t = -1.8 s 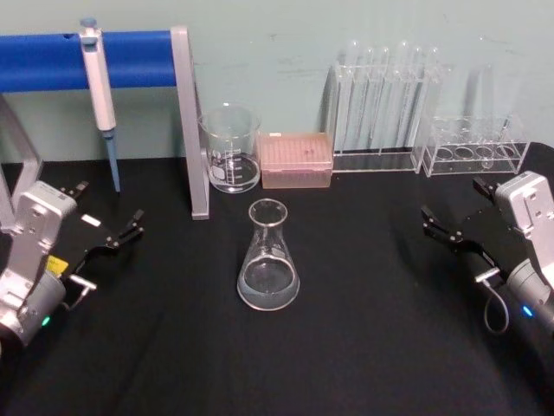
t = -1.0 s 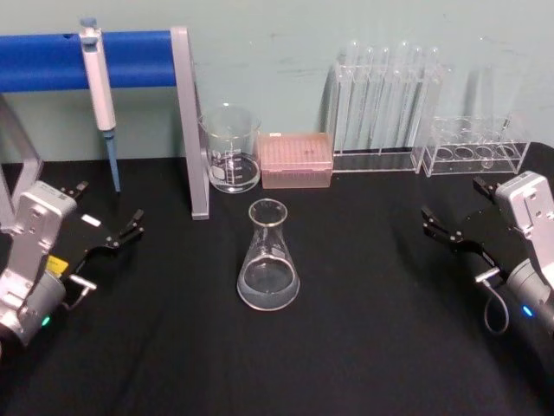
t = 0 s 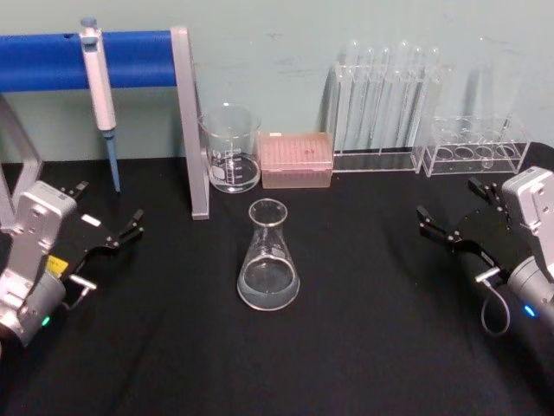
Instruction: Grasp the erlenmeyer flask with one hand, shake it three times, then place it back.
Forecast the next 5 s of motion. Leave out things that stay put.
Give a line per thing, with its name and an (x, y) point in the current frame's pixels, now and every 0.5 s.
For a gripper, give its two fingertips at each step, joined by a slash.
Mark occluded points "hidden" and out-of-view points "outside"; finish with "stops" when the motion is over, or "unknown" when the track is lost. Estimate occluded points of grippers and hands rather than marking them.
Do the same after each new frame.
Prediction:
robot's right gripper: (426, 212)/(475, 184) (406, 216)/(452, 190) (378, 233)/(419, 205) (341, 255)/(379, 222) (298, 269)/(332, 230) (272, 262)/(306, 222) (255, 255)/(290, 216) (246, 247)/(282, 209) (242, 241)/(278, 205) (242, 242)/(278, 206) (247, 235)/(272, 210)

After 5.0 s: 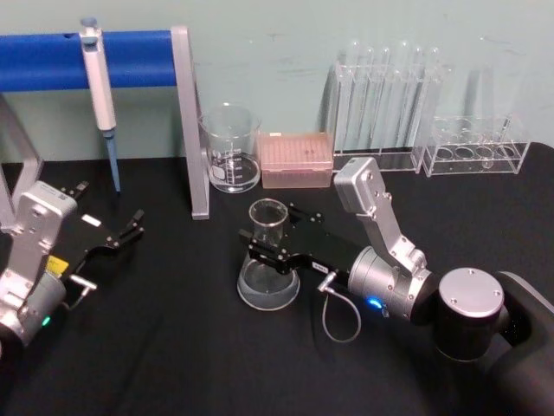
glass erlenmeyer flask: (268, 259) (271, 257) (275, 244) (282, 220) (293, 185) (300, 170) (303, 170) (301, 174) (291, 184) (264, 212) (239, 247)
robot's right gripper: (247, 235)/(272, 210) (252, 231)/(268, 214) (254, 228)/(271, 211) (263, 191)/(281, 175) (276, 151)/(297, 135) (285, 134)/(307, 118) (287, 139)/(307, 123) (285, 141)/(306, 125) (278, 149)/(298, 132) (242, 180)/(261, 160) (212, 219)/(228, 193)

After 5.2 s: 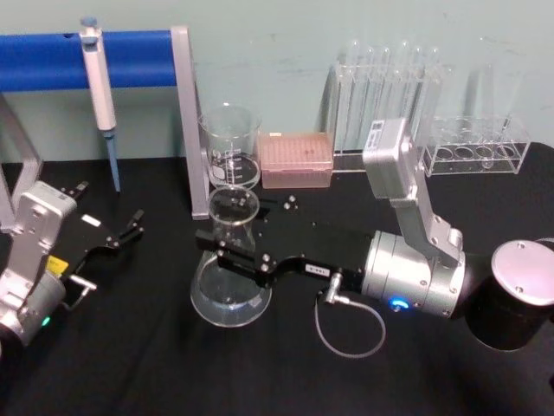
glass erlenmeyer flask: (231, 261) (242, 241) (269, 203) (310, 170) (344, 153) (360, 151) (340, 162) (299, 187) (260, 222) (239, 259) (236, 272)
robot's right gripper: (206, 234)/(220, 207) (211, 227)/(226, 201) (247, 171)/(265, 152) (295, 136)/(315, 121) (332, 119)/(354, 107) (351, 117)/(373, 106) (330, 127)/(352, 115) (283, 153)/(303, 138) (239, 191)/(257, 171) (213, 233)/(228, 208) (209, 247)/(223, 220)

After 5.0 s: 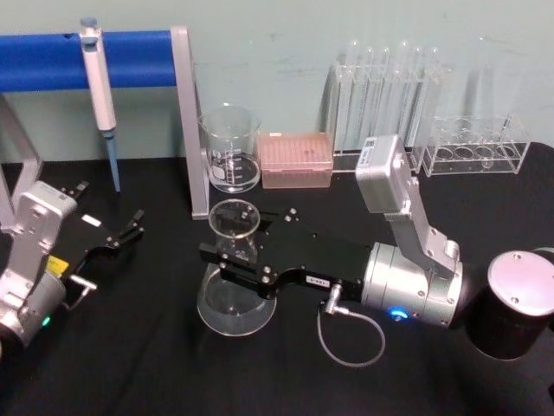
glass erlenmeyer flask: (236, 272) (257, 235) (293, 193) (336, 162) (362, 152) (363, 153) (339, 169) (312, 188) (299, 197) (290, 211) (284, 223)
robot's right gripper: (209, 247)/(223, 220) (224, 216)/(241, 192) (274, 158)/(293, 141) (326, 126)/(347, 113) (351, 118)/(373, 107) (354, 119)/(376, 108) (326, 137)/(347, 124) (295, 157)/(314, 141) (280, 167)/(299, 149) (272, 183)/(289, 165) (263, 195)/(280, 177)

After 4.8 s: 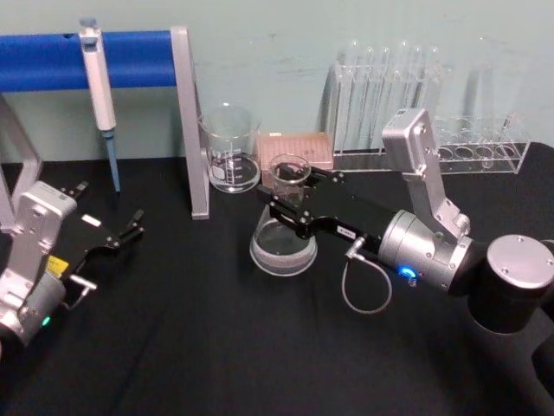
glass erlenmeyer flask: (285, 219) (283, 229) (280, 238) (279, 247) (278, 253) (278, 258) stops
robot's right gripper: (267, 190)/(284, 173) (259, 203)/(275, 186) (258, 213)/(274, 195) (259, 222)/(275, 205) (257, 229)/(273, 212) (257, 233)/(273, 216) (258, 234)/(273, 217) (253, 239)/(277, 213) (249, 245)/(283, 208) (262, 253)/(294, 214) (293, 259)/(325, 219)

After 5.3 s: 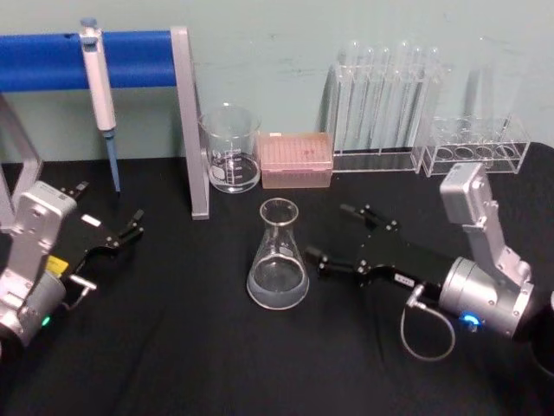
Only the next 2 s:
robot's right gripper: (311, 254)/(344, 214) (337, 191)/(380, 162) (344, 176)/(391, 157) (344, 198)/(390, 182) (344, 210)/(389, 193)

